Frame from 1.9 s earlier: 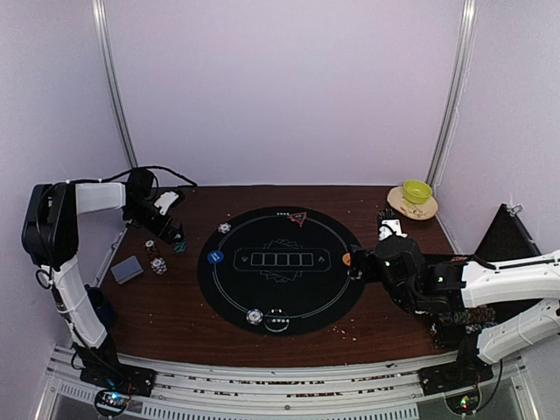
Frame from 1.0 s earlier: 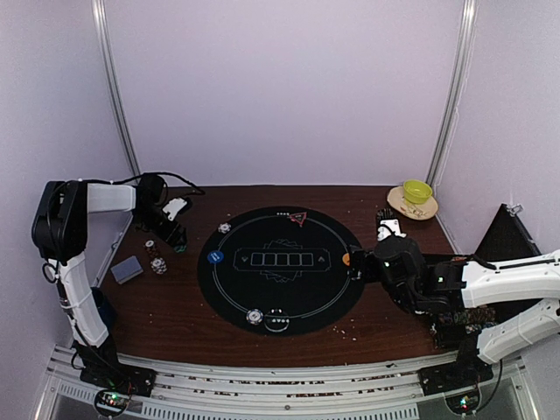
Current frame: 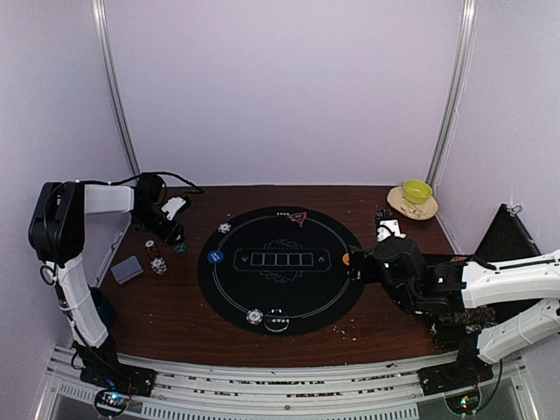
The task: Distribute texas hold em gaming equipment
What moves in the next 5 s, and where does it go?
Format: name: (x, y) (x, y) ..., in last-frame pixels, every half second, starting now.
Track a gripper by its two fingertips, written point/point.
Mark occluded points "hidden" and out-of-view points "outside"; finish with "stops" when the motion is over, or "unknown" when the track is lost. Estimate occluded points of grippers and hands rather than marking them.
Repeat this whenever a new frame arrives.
green poker chips: (178, 238) (178, 238) (190, 237) (202, 236) (214, 235) stops
left gripper: (175, 244)/(183, 236) (174, 243)/(182, 235) (186, 242)/(194, 234) (198, 241)/(207, 233) (211, 240)/(219, 232) (211, 242)/(221, 234) (211, 242)/(222, 233) (201, 242)/(212, 233) (185, 242)/(196, 233) (172, 242)/(182, 234) (175, 247)/(185, 238)

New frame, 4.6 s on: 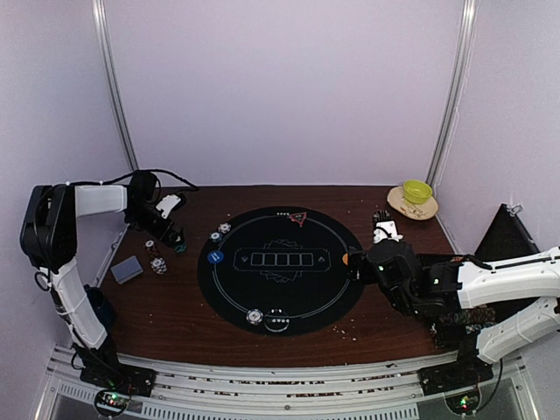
green poker chips: (178, 241) (178, 241) (178, 241) (178, 241) (178, 241) (178, 241) (178, 240) (178, 240) (177, 235) (193, 251) (220, 281)
left gripper: (173, 246)/(184, 237) (175, 248)/(185, 238) (175, 246)/(184, 238) (175, 246)/(184, 238) (175, 246)/(183, 238) (175, 246)/(183, 238) (175, 246)/(183, 238) (174, 246)/(182, 238) (173, 241)/(181, 234) (188, 258)/(198, 249) (215, 288)/(224, 277)

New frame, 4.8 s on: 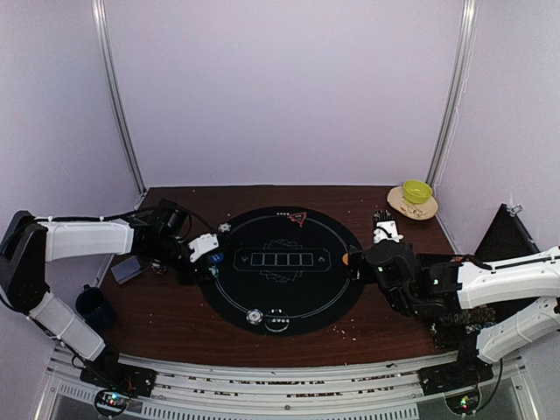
green poker chips: (213, 272) (229, 291) (235, 306) (239, 312) stops
left gripper: (207, 279)/(216, 269) (223, 298)/(233, 286) (230, 313)/(240, 301) (234, 318)/(244, 307) (233, 318)/(245, 307) (226, 320)/(244, 303) (202, 281)/(218, 266) (178, 240)/(191, 229) (173, 244)/(184, 234) (175, 251)/(186, 241) (177, 251)/(188, 241)

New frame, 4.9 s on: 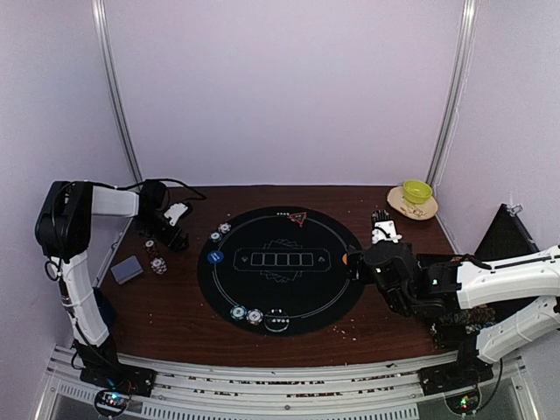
green poker chips: hidden hidden (178, 243) (178, 242) (181, 241) (221, 246) (285, 257) (327, 267) (346, 275) (350, 285) (351, 286)
left gripper: (178, 251)/(188, 241) (177, 250)/(185, 241) (176, 249)/(184, 241) (175, 249)/(183, 240) (178, 247)/(186, 238) (217, 252)/(226, 242) (280, 263)/(289, 253) (322, 273)/(331, 262) (341, 281)/(350, 271) (345, 290)/(354, 280) (347, 291)/(356, 281)
right gripper: (347, 249)/(347, 276) (347, 249)/(347, 276) (347, 249)/(347, 276) (347, 249)/(347, 276) (347, 249)/(347, 276) (354, 244)/(352, 271) (373, 233)/(368, 263) (386, 226)/(379, 257) (392, 222)/(385, 254) stops

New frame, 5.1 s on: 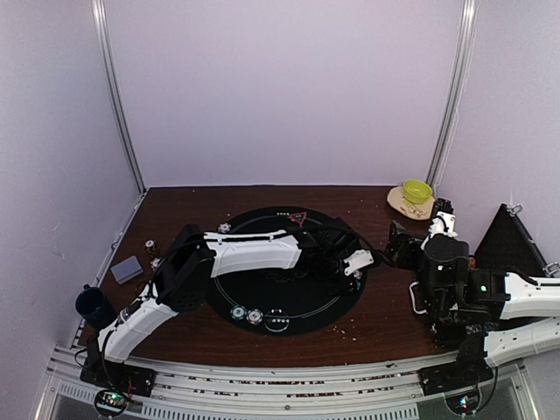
left gripper: (347, 291)/(356, 281) (335, 286)/(349, 273) (307, 265)/(323, 254) (210, 230)/(224, 219) (168, 234)/(179, 223) (152, 243)/(162, 233) (150, 250)/(160, 241) (149, 251)/(159, 243) (148, 251)/(157, 243) (148, 250)/(156, 242) (146, 247)/(154, 239)
right gripper: (392, 222)/(386, 255) (390, 223)/(385, 255) (388, 224)/(382, 257) (375, 232)/(372, 263) (369, 236)/(368, 266) stops

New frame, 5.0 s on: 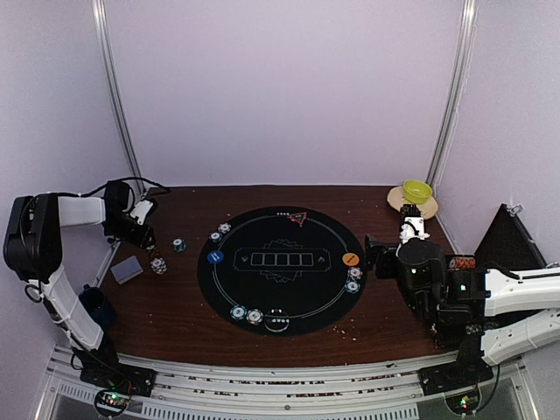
red and black poker chips: (149, 241) (174, 229) (216, 226) (230, 233) stops
left gripper: (146, 247)/(154, 239) (171, 235)/(179, 227) (212, 232)/(221, 224) (226, 239)/(235, 231) (225, 241)/(235, 233) (225, 242)/(235, 233) (224, 242)/(236, 233) (221, 233)/(235, 223) (180, 225)/(192, 214) (157, 237)/(169, 227) (149, 250)/(160, 241)

